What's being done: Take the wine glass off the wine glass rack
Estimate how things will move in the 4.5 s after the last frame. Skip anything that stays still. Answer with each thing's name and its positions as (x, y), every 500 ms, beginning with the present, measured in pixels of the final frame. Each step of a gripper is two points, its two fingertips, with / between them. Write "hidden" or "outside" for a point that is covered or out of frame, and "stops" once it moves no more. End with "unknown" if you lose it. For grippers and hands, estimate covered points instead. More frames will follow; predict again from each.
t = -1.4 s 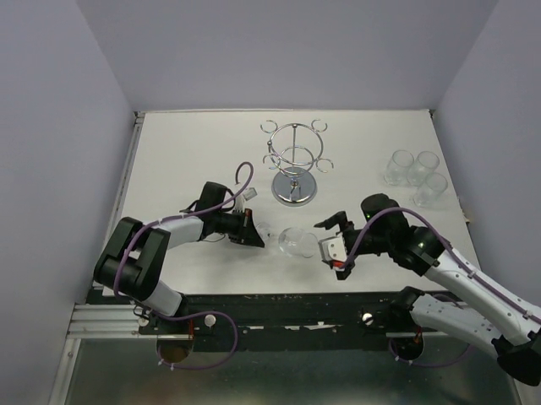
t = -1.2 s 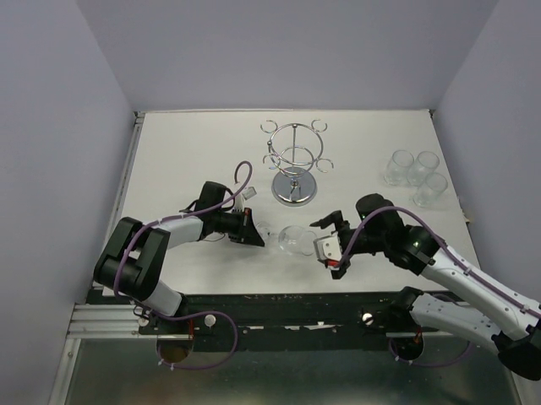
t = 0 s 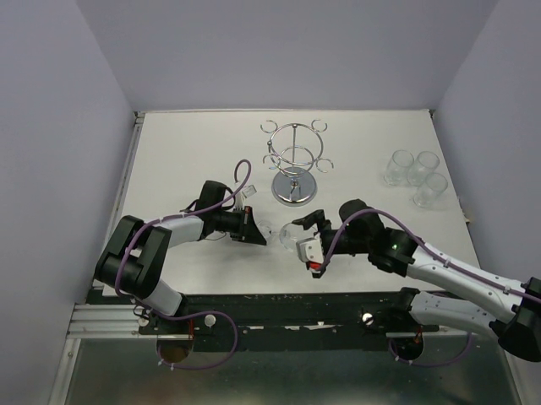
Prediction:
clear wine glass: (292, 236) (296, 236) (317, 229) (346, 217) (382, 192) (400, 181) (407, 180) stops
robot's left gripper: (267, 241)/(267, 241) (265, 241)/(268, 241) (257, 239)/(268, 241) (254, 236)/(265, 238) (244, 225)/(256, 228) (237, 225)/(249, 228) (233, 223)/(245, 225) (233, 223)/(245, 224) (233, 223)/(245, 224) (223, 196)/(242, 201)
robot's right gripper: (298, 254)/(292, 223) (298, 251)/(294, 224) (311, 249)/(309, 221) (339, 231)/(349, 208) (377, 190)/(397, 178) (395, 176)/(415, 169) (403, 172)/(424, 166) (407, 171)/(428, 167) (407, 168)/(432, 164) (423, 146)/(454, 145)

